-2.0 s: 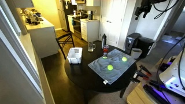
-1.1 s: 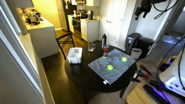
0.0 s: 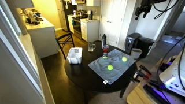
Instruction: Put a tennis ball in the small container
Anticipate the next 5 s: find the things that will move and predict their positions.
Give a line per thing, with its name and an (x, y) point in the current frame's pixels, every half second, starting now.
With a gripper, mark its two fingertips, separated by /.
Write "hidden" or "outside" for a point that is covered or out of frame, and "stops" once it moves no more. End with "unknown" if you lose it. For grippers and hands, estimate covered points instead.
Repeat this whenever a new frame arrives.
gripper: (144, 18)/(136, 20) (144, 18)/(136, 20) (144, 18)/(137, 19) (138, 21)/(132, 21) (127, 30)/(121, 29) (126, 38)/(121, 37) (126, 39)/(121, 38) (126, 40)/(120, 40) (125, 47)/(119, 47) (124, 51)/(119, 51) (121, 53)/(115, 53)

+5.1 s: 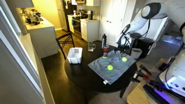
gripper: (120, 53)/(115, 53) (121, 57)/(116, 57) (124, 57)/(119, 58) (127, 56)/(122, 58) (127, 56)/(123, 58) (128, 58)/(123, 60) (131, 59)/(126, 61) (129, 59)/(126, 60) (129, 59)/(125, 60) (131, 57)/(126, 59) (128, 56)/(123, 57)

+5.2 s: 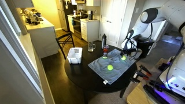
yellow-green tennis ball: (123, 58) (122, 57) (121, 56) (117, 51) (113, 46) (110, 41) (108, 43) (107, 45) (107, 46) (107, 46) (106, 50)
gripper: (127, 56)/(122, 57) (125, 58)/(121, 58) (123, 56)/(119, 56) (119, 49)/(116, 49) (115, 42)/(112, 43) (110, 41)/(108, 41) (108, 41)/(105, 42) (107, 45)/(105, 45) (107, 45)/(105, 46) (108, 44)/(106, 45) (110, 44)/(106, 45)

